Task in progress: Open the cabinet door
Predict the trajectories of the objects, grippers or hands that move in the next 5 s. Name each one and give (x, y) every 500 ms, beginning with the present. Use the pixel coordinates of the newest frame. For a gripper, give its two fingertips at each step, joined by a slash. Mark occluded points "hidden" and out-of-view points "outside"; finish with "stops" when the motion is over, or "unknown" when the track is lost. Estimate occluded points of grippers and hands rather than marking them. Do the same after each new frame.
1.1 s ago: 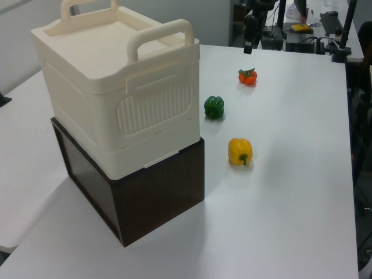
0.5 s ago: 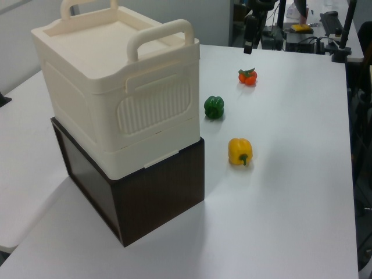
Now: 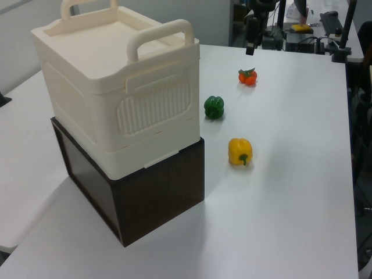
gripper: (258, 47)/(251, 56) (258, 47)/(252, 56) (243, 49)/(247, 58) (225, 55)/(233, 64) (218, 62)/(226, 67) (200, 66)/(209, 71) (190, 71)/(198, 77) (191, 75)/(194, 77) (191, 74)/(194, 77) (198, 72)/(201, 74) (212, 65)/(215, 67)

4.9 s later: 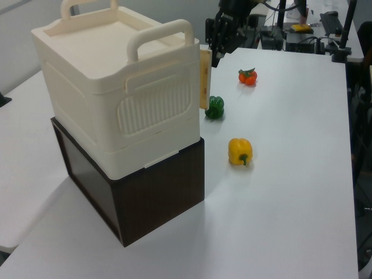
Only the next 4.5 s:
cream cabinet door: (174, 67) (180, 61) (180, 54) (175, 49) (172, 46) stops
gripper: (210, 66)/(213, 68) (223, 56)/(225, 57) (222, 48)/(224, 49) (211, 39)/(212, 40) (206, 33)/(207, 36) (218, 19)/(220, 30) (247, 20)/(245, 27) (274, 24)/(264, 31) (269, 23)/(258, 30) unknown

